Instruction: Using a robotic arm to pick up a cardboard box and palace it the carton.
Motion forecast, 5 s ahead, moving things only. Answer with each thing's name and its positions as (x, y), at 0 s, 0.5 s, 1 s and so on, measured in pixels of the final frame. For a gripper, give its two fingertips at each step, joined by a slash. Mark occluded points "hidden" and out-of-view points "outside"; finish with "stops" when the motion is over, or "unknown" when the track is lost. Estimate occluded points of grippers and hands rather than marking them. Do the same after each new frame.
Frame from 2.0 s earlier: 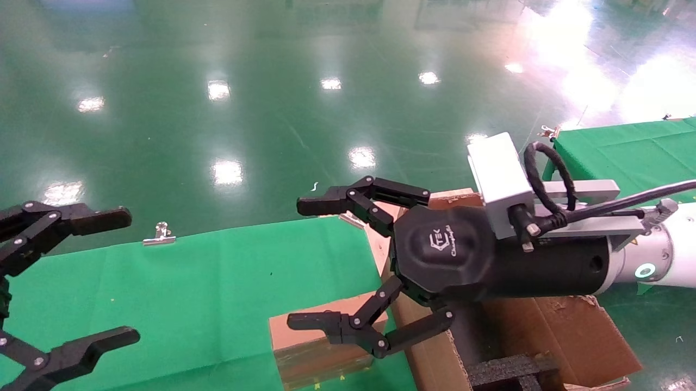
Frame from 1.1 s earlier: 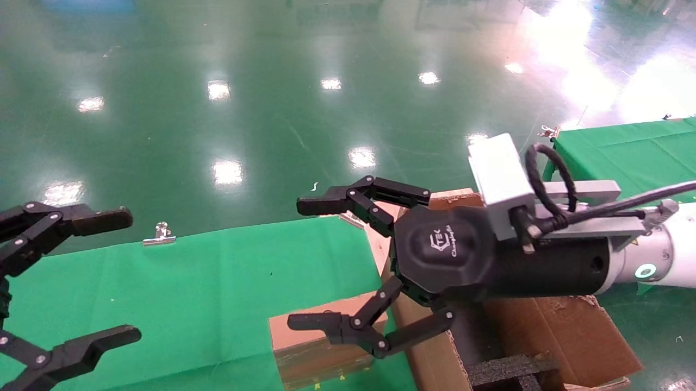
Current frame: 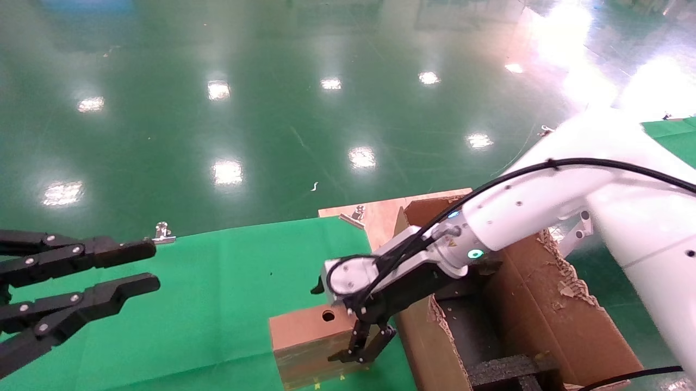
small brown cardboard box: (326, 341) (326, 341) (326, 341) (328, 343) (322, 290) (327, 210) (408, 187) (527, 213) (531, 223) (537, 238) (541, 266)
robot's left gripper: (74, 301)/(70, 263) (76, 286)/(74, 275) (75, 295)/(72, 267) (66, 320)/(61, 250) (52, 342)/(46, 238) (48, 348)/(43, 236) stops
robot's right gripper: (335, 353)/(320, 301) (345, 352)/(326, 304) (342, 351)/(325, 307) (336, 344)/(326, 317) (325, 299)/(320, 286) (328, 204)/(324, 191) (432, 171)/(430, 159) (539, 207)/(540, 195) (547, 217)/(548, 206) (545, 225)/(549, 216) (544, 247)/(551, 242)

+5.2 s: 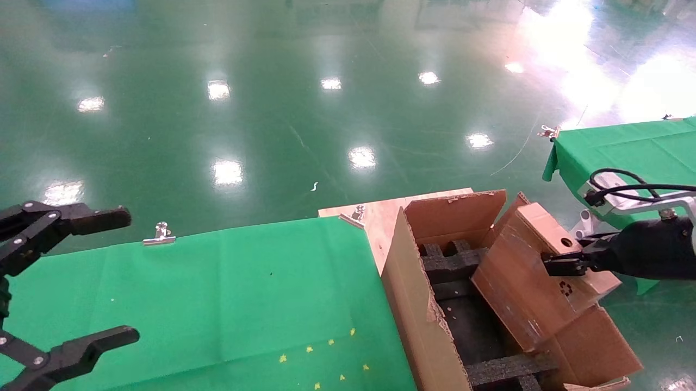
small brown cardboard box: (542, 278) (560, 283) (557, 278) (553, 272) (549, 266) (541, 277) (533, 289) (528, 302) (523, 315) (521, 317) (511, 328)
large open carton: (498, 304) (498, 304) (504, 304) (510, 304) (516, 304) (508, 304) (502, 304) stops
robot's right gripper: (548, 255)/(556, 250) (564, 261)/(572, 258) (563, 265)/(571, 262) (557, 249)/(564, 247) (552, 239)/(559, 237) (540, 253)/(547, 251) (537, 271)/(543, 270) (528, 291)/(534, 289) (516, 301)/(522, 299) (511, 302)/(517, 300) (506, 285)/(522, 280)

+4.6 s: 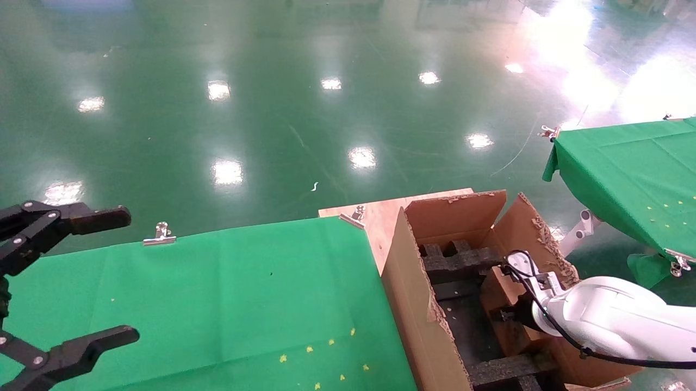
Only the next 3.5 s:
small brown cardboard box: (521, 317) (507, 331) stops
robot's right gripper: (510, 299)/(518, 296) (502, 275)/(522, 269) (451, 182)/(483, 172) (407, 108)/(445, 97) (410, 135)/(447, 123) (388, 191)/(421, 175) (343, 242)/(369, 216) (297, 285)/(313, 229)

